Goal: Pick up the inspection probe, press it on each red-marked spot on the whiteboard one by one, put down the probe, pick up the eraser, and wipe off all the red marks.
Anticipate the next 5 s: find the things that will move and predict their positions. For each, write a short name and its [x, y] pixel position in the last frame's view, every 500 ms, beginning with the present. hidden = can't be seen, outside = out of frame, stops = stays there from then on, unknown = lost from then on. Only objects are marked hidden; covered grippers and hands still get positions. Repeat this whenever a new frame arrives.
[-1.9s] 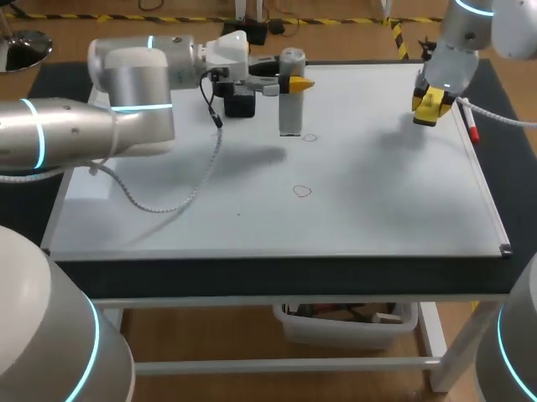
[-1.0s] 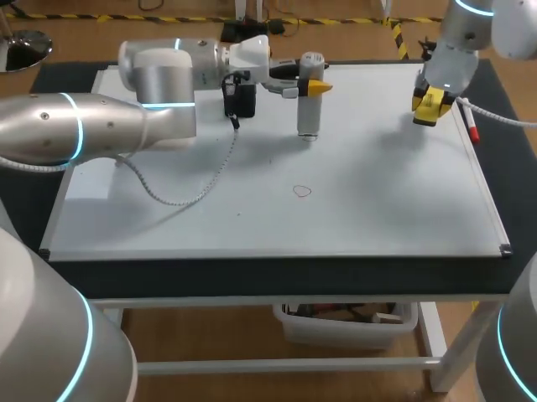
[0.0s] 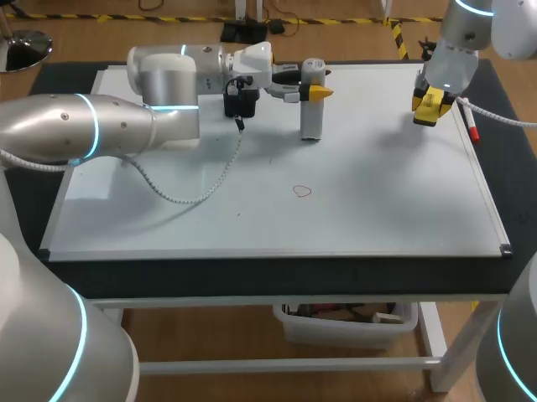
grey inspection probe: [312, 99] [305, 95] [299, 90] [277, 90] [235, 97] [197, 103] [181, 104] stops
yellow whiteboard eraser: [430, 105] [430, 105] [430, 105] [430, 105] [430, 105] [429, 105] [417, 108] [366, 118] [334, 126] [311, 132] [310, 132]
robot's left gripper: [325, 80] [324, 81] [321, 73] [291, 68] [246, 75] [202, 80] [189, 82] stops
robot's right gripper: [429, 110] [429, 110] [429, 110] [429, 110] [429, 110] [429, 110] [420, 112] [362, 122] [326, 130] [311, 137] [308, 137]

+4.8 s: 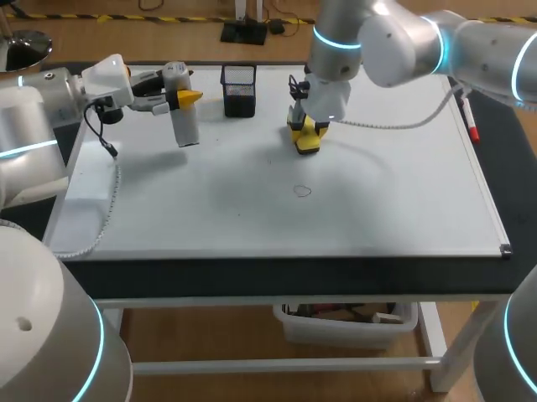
grey inspection probe: [181, 104] [181, 104] [181, 104] [181, 104] [181, 104] [181, 104] [181, 104] [203, 111] [240, 122] [283, 134] [304, 146]
yellow whiteboard eraser: [306, 133] [315, 129] [324, 126] [340, 114] [370, 101] [407, 95] [420, 95] stops
robot's left gripper: [189, 82] [189, 82] [189, 82] [189, 82] [189, 82] [189, 82] [189, 82] [192, 82] [247, 97] [298, 116] [318, 128]
robot's right gripper: [307, 137] [313, 136] [326, 130] [335, 127] [369, 103] [409, 99] [420, 100] stops

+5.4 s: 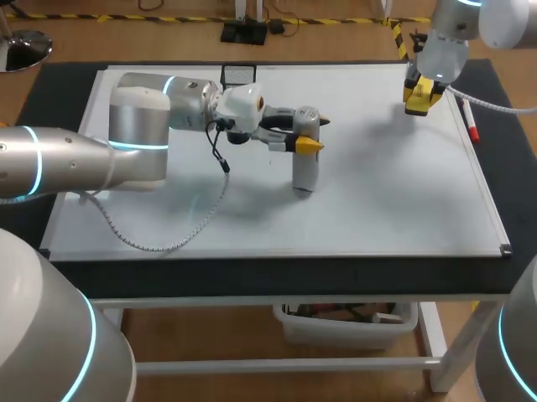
grey inspection probe: [306, 149] [305, 156] [304, 156] [304, 156] [280, 138] [245, 125] [210, 119] [176, 114] stops
yellow whiteboard eraser: [421, 95] [421, 95] [421, 95] [421, 95] [421, 95] [421, 95] [421, 95] [421, 95] [413, 101] [385, 124] [354, 148]
robot's left gripper: [320, 130] [319, 137] [318, 137] [318, 137] [298, 121] [250, 101] [207, 95] [185, 93] stops
robot's right gripper: [420, 100] [420, 100] [420, 100] [420, 100] [420, 100] [420, 100] [420, 100] [420, 100] [419, 101] [385, 128] [355, 162]

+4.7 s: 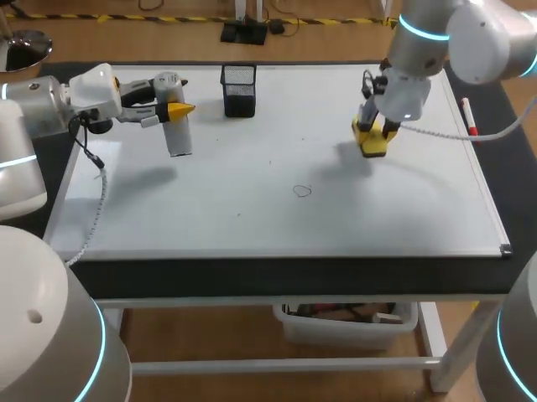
yellow whiteboard eraser: [371, 137] [343, 156] [315, 175] [302, 185] [309, 184] [316, 183] [313, 182] [295, 182] [295, 181] [305, 176] [320, 172]
robot's right gripper: [374, 141] [339, 173] [313, 187] [301, 192] [308, 192] [321, 188] [323, 185] [299, 186] [293, 188] [310, 182] [324, 178]

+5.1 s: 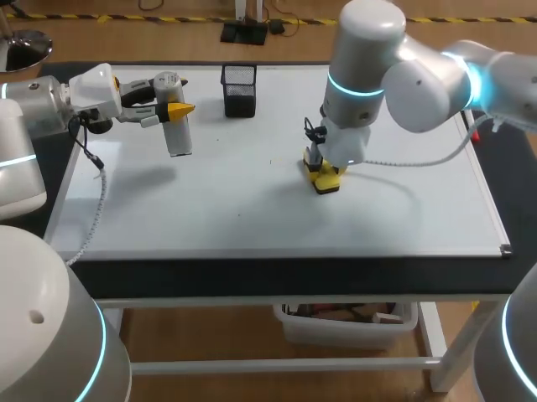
yellow whiteboard eraser: [322, 172] [347, 152] [358, 145] [369, 138] [356, 120] [342, 105] [337, 99] stops
robot's right gripper: [326, 177] [350, 156] [377, 145] [377, 143] [356, 123] [342, 107] [337, 101] [338, 100] [338, 101] [349, 90] [372, 66]

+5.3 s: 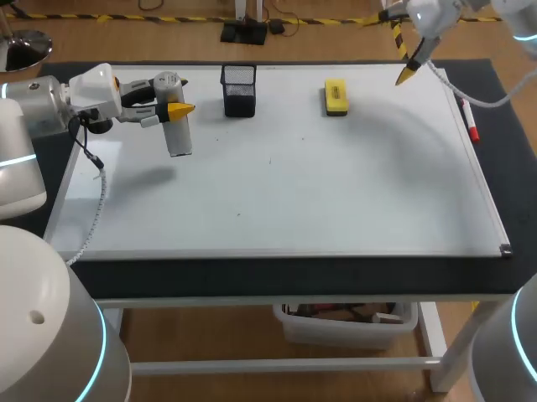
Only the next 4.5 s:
grey inspection probe: [174, 114] [174, 112] [173, 104] [190, 60] [211, 38] [227, 28] [232, 32] [234, 43] [236, 55] [238, 66]
robot's left gripper: [183, 92] [183, 92] [182, 83] [199, 38] [221, 15] [236, 5] [242, 9] [244, 23] [248, 36] [249, 47]
robot's right gripper: [380, 56] [397, 38] stops

